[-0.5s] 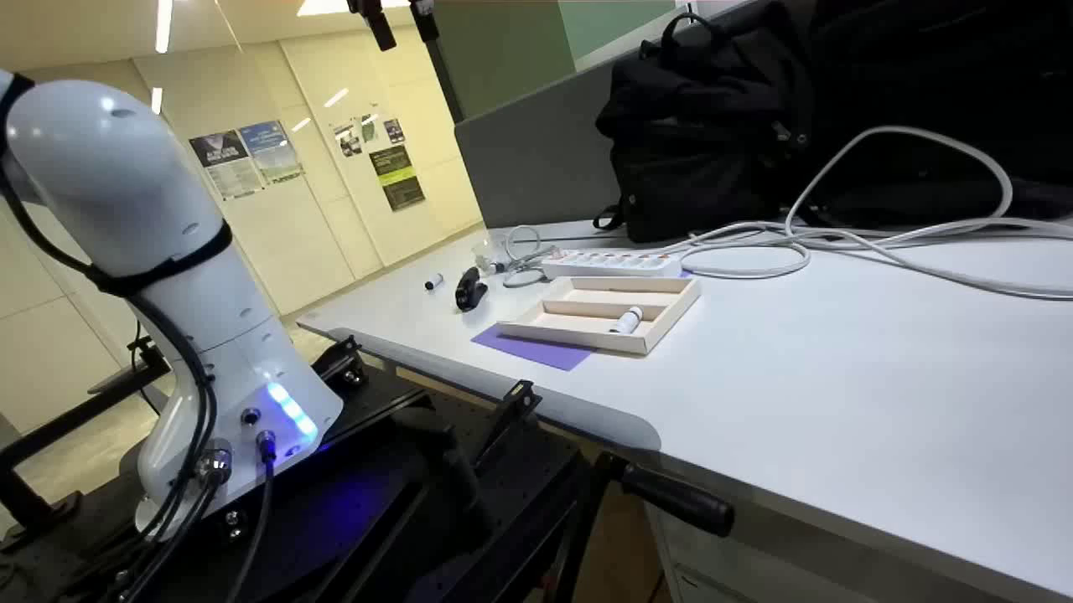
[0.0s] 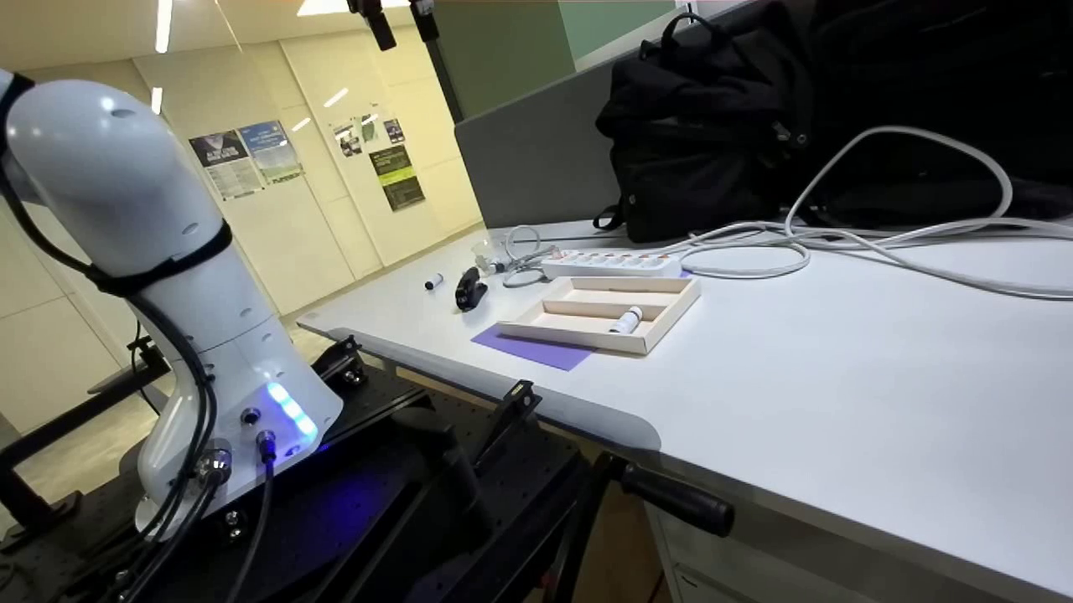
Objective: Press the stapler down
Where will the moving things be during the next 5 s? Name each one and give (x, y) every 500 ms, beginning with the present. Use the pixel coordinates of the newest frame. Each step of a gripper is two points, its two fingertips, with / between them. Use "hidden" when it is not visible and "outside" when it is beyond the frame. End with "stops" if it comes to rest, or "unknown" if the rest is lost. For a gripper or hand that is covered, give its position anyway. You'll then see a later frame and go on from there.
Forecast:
robot gripper: (387, 47)/(431, 39) (401, 110)/(433, 104) (415, 174)/(434, 169) (428, 233)/(437, 230) (443, 241)/(448, 239) (456, 247)/(460, 246) (463, 247)/(467, 246) (462, 257)/(465, 255) (464, 266)/(467, 266) (467, 272)/(471, 272) (471, 277)/(474, 277)

